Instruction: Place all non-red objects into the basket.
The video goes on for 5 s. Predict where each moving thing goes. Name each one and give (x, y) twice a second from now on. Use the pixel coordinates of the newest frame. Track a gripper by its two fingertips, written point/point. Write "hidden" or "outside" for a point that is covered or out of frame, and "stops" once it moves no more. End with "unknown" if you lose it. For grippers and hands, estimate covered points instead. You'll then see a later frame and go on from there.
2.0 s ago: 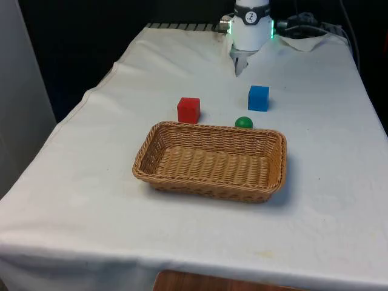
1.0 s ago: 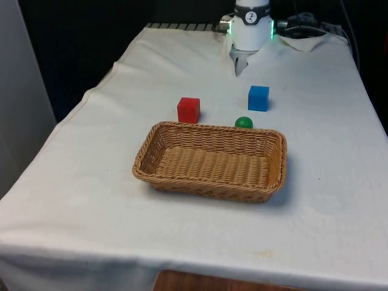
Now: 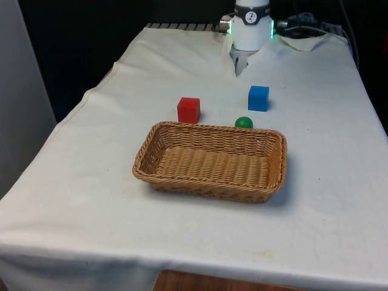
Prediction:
black two-finger gripper: outside outside (251, 15)/(295, 15) (254, 31)/(296, 30) (254, 45)/(294, 45) (245, 56)/(283, 55) (243, 61)/(281, 61) (242, 64)/(280, 64) (240, 69)/(277, 68) (236, 74)/(273, 74) (234, 82)/(270, 82)

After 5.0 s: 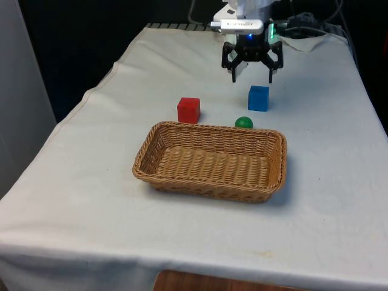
blue cube: (258, 98) (258, 98) (258, 98) (258, 98) (258, 98) (260, 96) (261, 95) (262, 90) (263, 72) (263, 65) (263, 68)
black two-finger gripper: (234, 82)/(270, 82) (233, 89)/(269, 90) (237, 89)/(273, 90) (245, 89)/(281, 90) (244, 96)/(280, 98) (247, 96)/(278, 98) (249, 96)/(275, 98) (251, 93)/(274, 95) (252, 76)/(275, 76) (252, 69)/(275, 70) (252, 72)/(276, 73)

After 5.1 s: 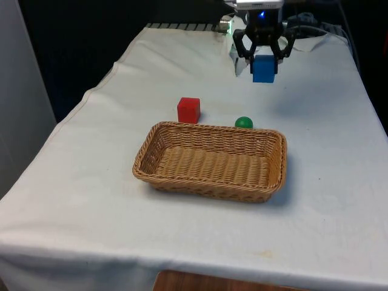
blue cube: (263, 69) (263, 77) (260, 88) (251, 104) (234, 126) (217, 149) (212, 156) (210, 162) stops
black two-finger gripper: (252, 73)/(276, 73) (250, 82)/(276, 82) (247, 93)/(274, 93) (237, 109)/(265, 110) (220, 132)/(248, 133) (203, 154)/(231, 156) (198, 161)/(226, 163) (190, 155)/(235, 159) (196, 139)/(244, 142) (203, 118)/(251, 119) (209, 97)/(258, 95)

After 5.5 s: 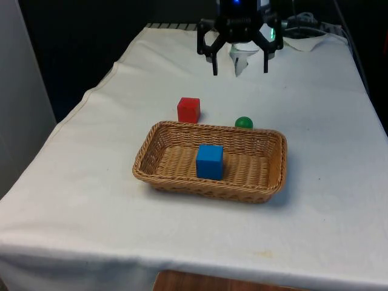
black two-finger gripper: (215, 75)/(266, 72) (219, 73)/(270, 69) (225, 72)/(275, 68) (231, 66)/(282, 61) (233, 39)/(284, 35) (233, 32)/(283, 28) (233, 28)/(282, 24) (237, 32)/(285, 27) (242, 50)/(288, 45) (240, 68)/(284, 65) (237, 88)/(279, 87)

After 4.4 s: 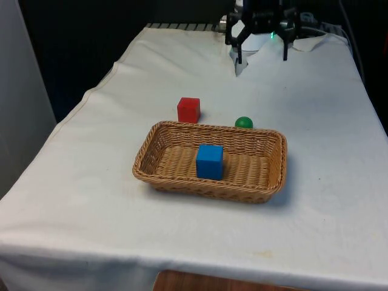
green ball: (244, 125) (244, 125) (244, 125) (244, 125) (244, 125) (244, 125) (244, 125) (243, 125) (241, 123) (241, 109) (242, 91)
black two-finger gripper: (240, 64)/(285, 60) (238, 85)/(280, 83) (235, 101)/(276, 101) (228, 109)/(269, 109) (221, 118)/(261, 118) (222, 122)/(261, 122) (223, 126)/(259, 127) (228, 130)/(254, 131) (230, 130)/(251, 131) (231, 117)/(251, 117) (231, 101)/(251, 100)

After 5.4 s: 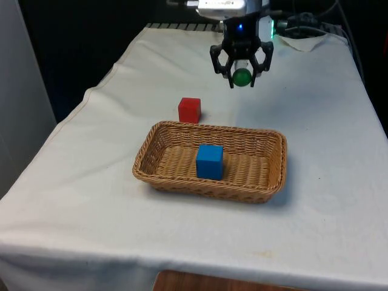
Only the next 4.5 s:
green ball: (242, 77) (237, 69) (232, 62) (228, 68) (223, 82) (208, 99) (195, 116) (185, 128) (179, 134) (180, 140)
black two-finger gripper: (232, 88)/(252, 87) (227, 81)/(248, 79) (222, 74)/(243, 72) (217, 80)/(239, 77) (213, 95)/(235, 92) (198, 112)/(220, 108) (186, 129)/(208, 125) (175, 140)/(198, 137) (169, 145)/(191, 144) (170, 152)/(192, 151)

